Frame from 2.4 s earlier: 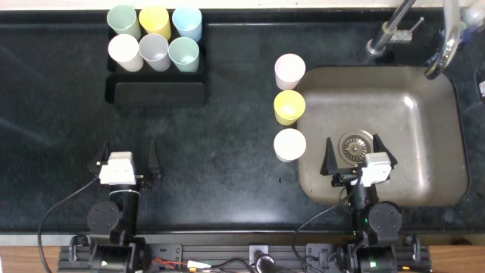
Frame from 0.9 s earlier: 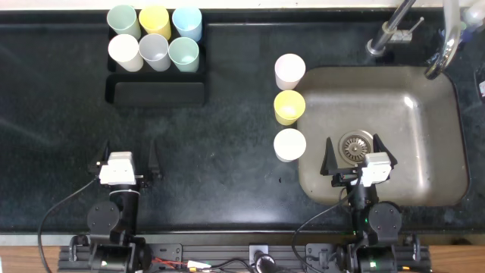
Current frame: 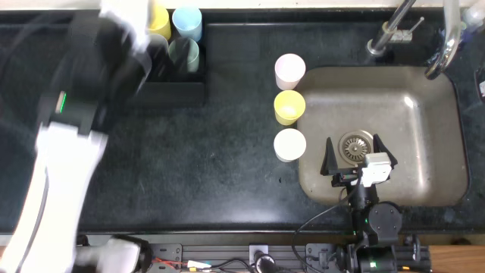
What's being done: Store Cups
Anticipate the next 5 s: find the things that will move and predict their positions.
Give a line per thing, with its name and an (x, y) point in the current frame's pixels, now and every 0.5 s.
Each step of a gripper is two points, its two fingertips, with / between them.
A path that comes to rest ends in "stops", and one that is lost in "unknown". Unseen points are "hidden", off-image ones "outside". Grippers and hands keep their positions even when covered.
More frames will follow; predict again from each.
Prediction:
pink cup: (289, 71) (289, 71) (289, 71) (289, 71) (289, 71) (289, 71) (286, 67) (245, 62) (149, 61) (114, 83) (120, 81)
left gripper: (148, 24)/(184, 39) (188, 36)/(217, 51) (229, 49)/(250, 62) (270, 61)/(283, 73) (274, 65)/(280, 71) (275, 65)/(279, 69) (272, 61)/(276, 65) (232, 58)/(236, 62) (137, 58)/(140, 61) (100, 82)/(104, 85) (106, 80)/(110, 83)

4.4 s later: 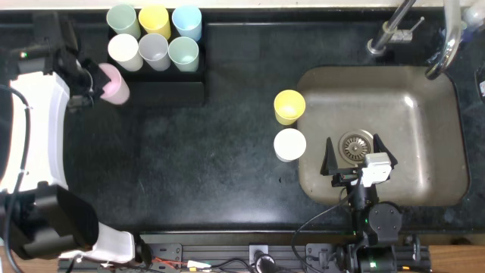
left gripper: (99, 82)/(103, 85) (105, 80)/(109, 83) (107, 79)/(111, 82) (106, 78)/(109, 81) (107, 79)/(111, 82) (108, 80)/(112, 83) (105, 77)/(116, 83) (176, 78)/(197, 91) (262, 93)/(282, 107) (269, 103)/(285, 113) (271, 107)/(277, 111)

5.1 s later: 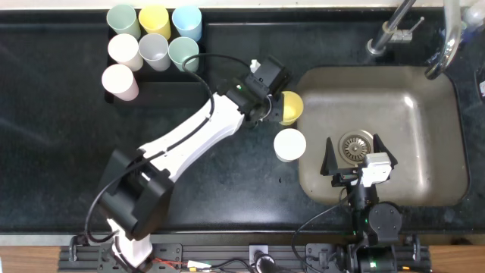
yellow cup: (287, 108) (236, 98) (185, 88) (152, 80) (153, 81) stops
left gripper: (271, 108)/(276, 111) (221, 98)/(226, 101) (172, 88)/(176, 91) (139, 80)/(143, 83) (140, 80)/(144, 83) (143, 83)/(147, 86) (144, 83)/(147, 86) (142, 82)/(147, 85) (137, 80)/(150, 86) (92, 96)/(128, 103) (61, 125)/(109, 124)

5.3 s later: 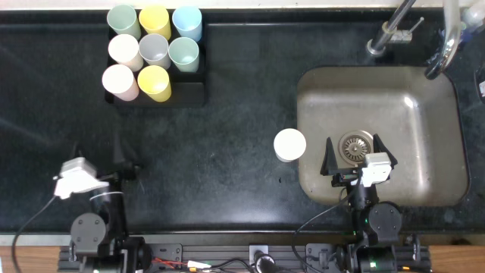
white cup: (289, 145) (289, 145) (289, 145) (289, 145) (289, 145) (289, 145) (289, 145) (289, 145) (289, 145) (285, 130) (261, 100)
left gripper: (78, 142)/(117, 130) (94, 140)/(137, 136) (100, 140)/(146, 138) stops
right gripper: (329, 137)/(375, 134) (329, 137)/(375, 134) (329, 137)/(375, 134) (327, 138)/(372, 134) (333, 144)/(381, 140) (336, 146)/(379, 142) (311, 141)/(337, 133) (297, 142)/(314, 134) (297, 139)/(305, 134) (296, 123)/(300, 120) (274, 95)/(279, 92)

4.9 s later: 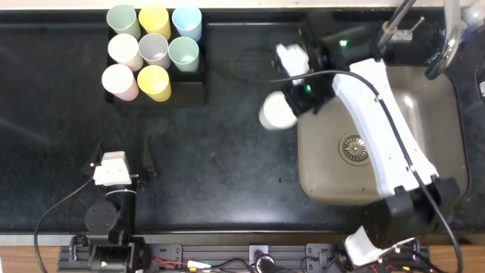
white cup: (279, 111) (187, 55) (191, 63) (188, 69) (187, 75) (189, 80) (190, 84) (192, 87) (192, 88) (193, 89) (190, 84)
right gripper: (292, 104)/(296, 101) (203, 59)/(208, 56) (204, 65)/(208, 62) (201, 70)/(205, 67) (200, 74)/(204, 71) (201, 79)/(205, 76) (202, 82)/(207, 79) (203, 85)/(208, 82) (204, 86)/(208, 83) (205, 86)/(209, 83) (199, 87)/(212, 80)

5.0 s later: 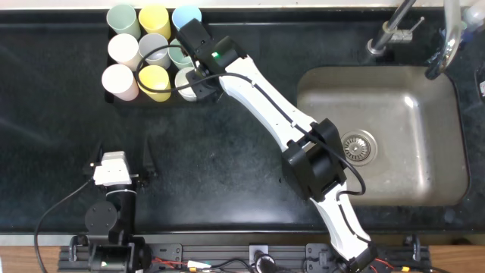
right gripper: (199, 87)/(212, 80) (190, 85)/(214, 75) (256, 65)/(289, 58) (315, 57)/(356, 53) (343, 98)/(394, 100) (356, 126)/(412, 130) (347, 132)/(399, 135) (339, 135)/(389, 135) (335, 136)/(384, 135) (332, 137)/(380, 135) (332, 137)/(380, 135)

